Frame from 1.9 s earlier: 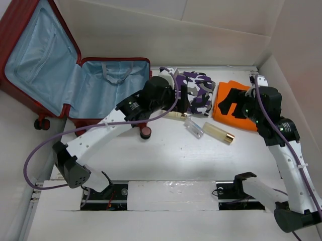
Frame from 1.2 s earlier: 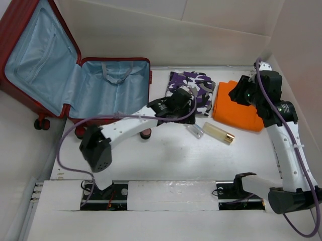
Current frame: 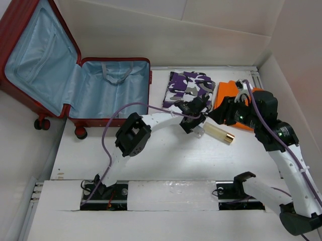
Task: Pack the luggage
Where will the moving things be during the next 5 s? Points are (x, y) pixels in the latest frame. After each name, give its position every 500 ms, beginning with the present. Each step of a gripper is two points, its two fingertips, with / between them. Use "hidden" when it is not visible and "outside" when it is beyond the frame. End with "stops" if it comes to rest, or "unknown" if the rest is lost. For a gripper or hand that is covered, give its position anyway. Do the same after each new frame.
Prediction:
small clear bottle: (195, 128) (192, 130) (186, 119) (116, 85) (114, 93) (112, 98) stops
frosted bottle with gold cap: (218, 133) (218, 133) (218, 133) (218, 133) (218, 133) (218, 133) (218, 133) (218, 133) (217, 135) (207, 143) (196, 139)
robot's left gripper: (193, 131)/(202, 123) (189, 132)/(194, 128) (183, 121)/(189, 117) (113, 88)/(117, 82) (112, 98)/(118, 94) (106, 88)/(116, 82) (163, 95)/(176, 94) (174, 105)/(187, 105) (172, 105)/(184, 105) (169, 103)/(182, 103) (153, 81)/(165, 77)
robot's right gripper: (208, 113)/(215, 112) (207, 116)/(214, 114) (208, 115)/(215, 114) (209, 126)/(217, 125) (205, 125)/(214, 125) (194, 123)/(205, 123) (208, 121)/(221, 123) (209, 125)/(223, 129) (205, 125)/(219, 128) (195, 141)/(209, 142) (195, 141)/(202, 142)

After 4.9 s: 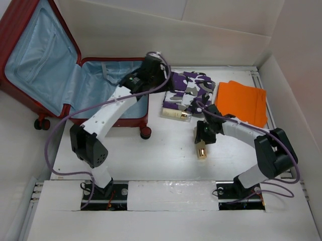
frosted bottle with gold cap: (200, 144) (176, 117) (137, 102) (131, 95) (130, 105) (131, 107) stops
robot's left gripper: (162, 88)/(174, 86) (136, 70)/(148, 64) (124, 70)/(135, 62) (123, 78)/(134, 70) (118, 89)/(129, 81) (112, 86)/(124, 79) (130, 88)/(143, 83) (170, 115)/(183, 112) (173, 119)/(183, 111) (173, 121)/(181, 111) (172, 120)/(178, 110)
robot's right gripper: (196, 142)/(203, 143) (167, 108)/(174, 108) (131, 99)/(137, 101) (127, 91)/(133, 93) (127, 98)/(133, 101) (126, 94)/(134, 98) (176, 80)/(177, 81) (199, 108)/(199, 108) (203, 119)/(206, 120) (201, 127)/(208, 127) (199, 134)/(206, 134)

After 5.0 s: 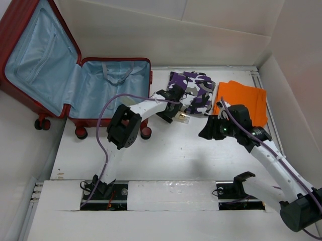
cream pump bottle with clear cap: (175, 115) (173, 121) (179, 108) (116, 76) (107, 81) (99, 86) (97, 93) (95, 99) (90, 102) (88, 103) (88, 103)
robot's left gripper: (171, 121)/(178, 111) (170, 124)/(175, 119) (176, 111)/(183, 107) (112, 79)/(118, 72) (100, 92)/(106, 88) (98, 93)/(104, 89) (94, 98)/(100, 94) (92, 99)/(101, 94) (125, 72)/(135, 67) (184, 113)/(194, 106) (185, 122)/(190, 112)
robot's right gripper: (199, 134)/(205, 134) (198, 135)/(204, 135) (198, 132)/(205, 131) (198, 132)/(205, 131) (198, 132)/(205, 131) (199, 131)/(206, 131) (199, 131)/(206, 131) (199, 131)/(207, 131) (204, 128)/(207, 128) (215, 118)/(223, 120) (213, 123)/(222, 124)

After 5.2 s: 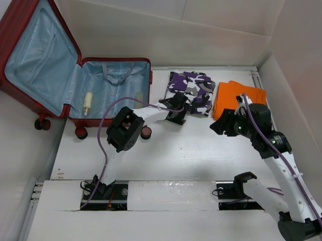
purple camouflage garment: (189, 93) (189, 93) (189, 85) (168, 68) (134, 47) (116, 52) (124, 90) (122, 95) (120, 95) stops
folded orange garment: (240, 106) (240, 106) (240, 106) (240, 106) (240, 106) (240, 106) (240, 106) (240, 106) (240, 106) (238, 105) (227, 100)
robot's left gripper: (184, 120)/(188, 109) (188, 111)/(189, 107) (184, 100)/(185, 99) (176, 44)/(177, 42) (115, 29)/(115, 28) (109, 39)/(109, 37) (116, 95)/(117, 94) (97, 95)/(105, 80) (193, 89)/(209, 87) (195, 115)/(209, 116) (182, 112)/(195, 111)
robot's right gripper: (210, 126)/(219, 126) (206, 130)/(215, 129) (208, 132)/(217, 131) (210, 128)/(219, 126) (209, 125)/(219, 124) (203, 121)/(212, 121) (201, 123)/(211, 123) (201, 122)/(216, 123) (227, 107)/(240, 116) (262, 114)/(269, 126) (227, 115)/(232, 118)

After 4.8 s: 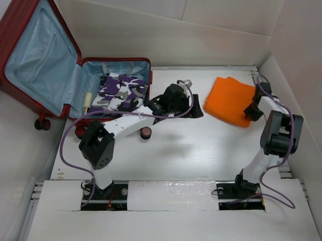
folded orange garment: (232, 102) (217, 98) (219, 98) (219, 98) (211, 91) (158, 64) (133, 65) (118, 78) (112, 86) (111, 88) (111, 88)
robot's left gripper: (189, 114)/(203, 115) (177, 112)/(190, 108) (192, 112)/(203, 106) (200, 111)/(209, 102) (203, 104)/(204, 102) (163, 53)/(164, 52) (108, 61)/(108, 59) (94, 80)/(95, 79) (88, 94)/(94, 82) (33, 76)/(42, 57) (33, 105)/(45, 86)
robot's right gripper: (248, 116)/(252, 120) (218, 116)/(230, 124) (221, 107)/(235, 115) (213, 109)/(227, 115) (213, 109)/(227, 114) (212, 108)/(227, 113) (208, 106)/(222, 111) (205, 105)/(218, 110) (200, 110)/(213, 113) (191, 129)/(192, 129) (178, 146)/(184, 139)

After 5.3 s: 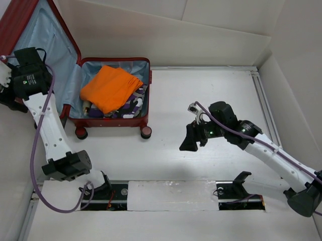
red suitcase with blue lining: (73, 73) (73, 73) (80, 74) (100, 78) (112, 84) (116, 86) (122, 88) (129, 90) (188, 94) (181, 93) (181, 93)
robot's left gripper: (13, 107)/(20, 87) (5, 91)/(12, 74) (12, 83)/(13, 80) (111, 94)/(124, 88) (148, 91)/(163, 91) (59, 54)/(64, 41) (64, 90)/(68, 80) (81, 102)/(85, 94) (136, 117)/(145, 110) (124, 56)/(137, 44) (133, 59)/(144, 49)
robot's right gripper: (179, 148)/(185, 141) (180, 151)/(187, 144) (183, 151)/(190, 144) (178, 149)/(186, 143) (174, 129)/(177, 128) (166, 91)/(166, 91) (157, 87)/(157, 87) (169, 106)/(169, 106) (231, 101)/(233, 102) (222, 88)/(230, 93) (225, 94)/(238, 105)

